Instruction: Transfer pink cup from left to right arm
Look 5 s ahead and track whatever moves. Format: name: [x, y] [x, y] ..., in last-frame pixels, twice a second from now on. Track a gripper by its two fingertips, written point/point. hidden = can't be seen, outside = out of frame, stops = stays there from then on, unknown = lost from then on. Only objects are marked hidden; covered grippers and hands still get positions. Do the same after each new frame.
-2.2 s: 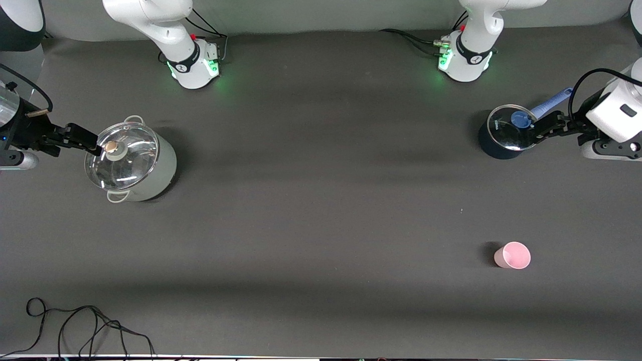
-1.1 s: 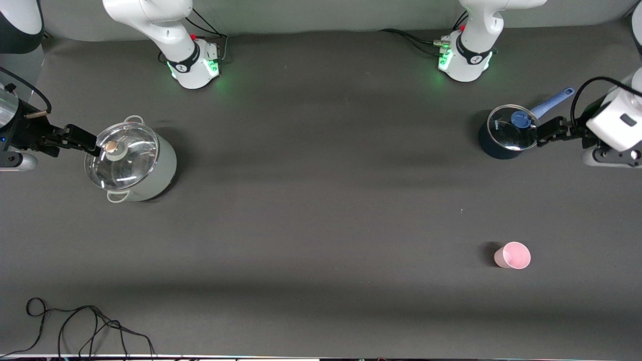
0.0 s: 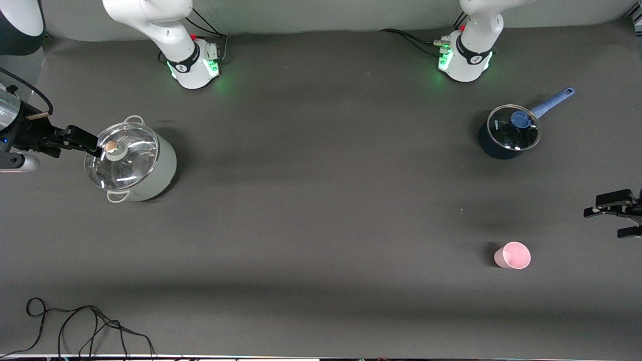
pink cup: [513, 256] [513, 256] [513, 256] [513, 256] [513, 256] [513, 256] [512, 255] [509, 254] [502, 256] [434, 218] [367, 180]
robot's left gripper: [585, 214]/[616, 233] [568, 225]/[585, 250] [543, 227]/[558, 254] [526, 231]/[542, 257] [518, 234]/[536, 260] [505, 236]/[523, 260] [498, 242]/[517, 266] [496, 250]/[510, 267] [489, 253]/[503, 270] [441, 242]/[457, 259] [353, 181]/[367, 201]

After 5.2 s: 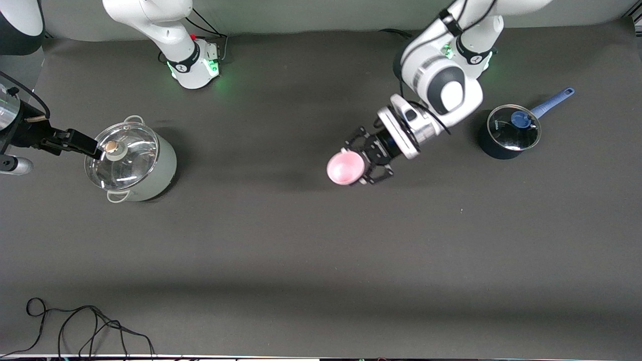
pink cup: [345, 167] [326, 148] [312, 133] [308, 131] [307, 131] [306, 130] [298, 132] [263, 142] [228, 156] [192, 172] [156, 188]
robot's left gripper: [336, 164]/[349, 185] [308, 133]/[319, 155] [304, 130]/[315, 152] [301, 127]/[312, 150] [302, 128]/[313, 151] [301, 128]/[313, 151] [300, 125]/[312, 150] [302, 123]/[319, 155] [319, 147]/[339, 176] [353, 184]/[376, 212] [372, 201]/[395, 230]
robot's right gripper: [63, 152]/[99, 156] [96, 133]/[123, 149] [177, 103]/[197, 129] [259, 100]/[280, 129] [284, 100]/[307, 127] [293, 113]/[304, 126] [299, 121]/[301, 122] [271, 138]/[272, 139] [165, 142]/[167, 143] [105, 156]/[106, 156] [133, 186]/[135, 186]

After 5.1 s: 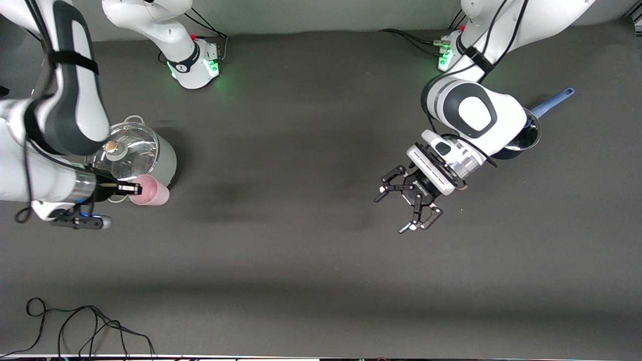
pink cup: [149, 191] [169, 201] [183, 202] stops
robot's left gripper: [376, 204]/[399, 232] [395, 213]/[417, 244] [448, 192]/[468, 222] [494, 174]/[526, 190] [519, 156]/[557, 162] [528, 151]/[568, 153] [531, 150]/[571, 151] [531, 155]/[573, 156] [536, 151]/[578, 152] [540, 147]/[582, 149] [541, 144]/[583, 147]
robot's right gripper: [138, 190]/[139, 190] [160, 201]/[161, 201] [173, 202]/[175, 202] [164, 202]/[180, 203] [109, 181]/[140, 181] [70, 145]/[106, 146] [71, 146]/[107, 148] [67, 146]/[102, 149] [61, 146]/[95, 149] [60, 150]/[97, 150] [62, 155]/[99, 154]

